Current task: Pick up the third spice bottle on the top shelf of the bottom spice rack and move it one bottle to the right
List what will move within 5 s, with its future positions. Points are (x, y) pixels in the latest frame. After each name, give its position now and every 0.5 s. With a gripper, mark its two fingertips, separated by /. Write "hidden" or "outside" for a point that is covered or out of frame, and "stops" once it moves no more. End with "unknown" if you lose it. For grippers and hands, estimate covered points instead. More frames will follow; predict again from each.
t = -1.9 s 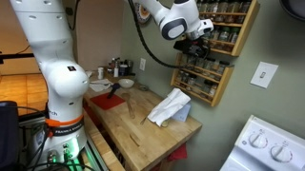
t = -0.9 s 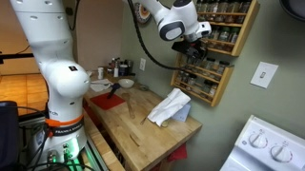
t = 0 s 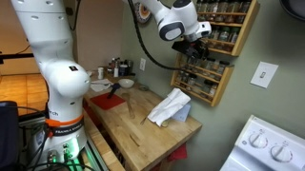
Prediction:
gripper: (204, 59)/(194, 55) (204, 58)/(195, 54) (204, 59)/(196, 55) (204, 59)/(197, 56) (207, 56)/(200, 53) (208, 54)/(201, 50) (208, 55)/(201, 50) (211, 49)/(205, 44) (212, 48)/(206, 43) (212, 49)/(206, 43) (216, 55)/(210, 49)

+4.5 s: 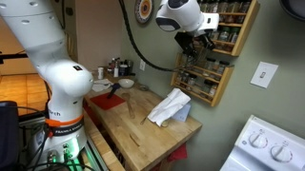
gripper: (212, 49)/(206, 43) (216, 55)/(210, 49) (218, 55)/(212, 49) (222, 54)/(216, 48) (223, 49)/(216, 45) (221, 53)/(214, 48) (224, 54)/(218, 50) (224, 51)/(218, 47) (223, 54)/(217, 50) (221, 56)/(215, 52) (222, 58)/(217, 52)

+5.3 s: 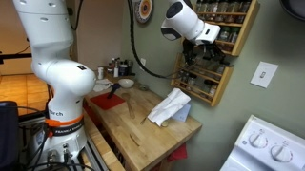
gripper: (222, 59)/(219, 52) (221, 62)/(221, 54) (219, 66)/(220, 58) (220, 64)/(220, 53) (220, 61)/(220, 48) (219, 66)/(218, 53) (218, 68)/(217, 54) (216, 67)/(216, 54) (213, 68)/(213, 54) (212, 64)/(211, 50) (212, 62)/(209, 49)

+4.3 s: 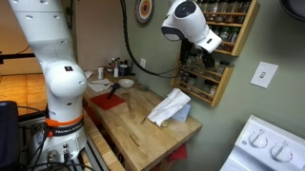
gripper: (212, 66)/(212, 52) (213, 62)/(210, 48) (213, 64)/(210, 50) (214, 68)/(210, 54) (212, 70)/(210, 56) (208, 68)/(208, 54) (207, 66)/(208, 52) (207, 65)/(207, 51) (207, 62)/(209, 48) (207, 62)/(209, 47) (209, 60)/(211, 46)

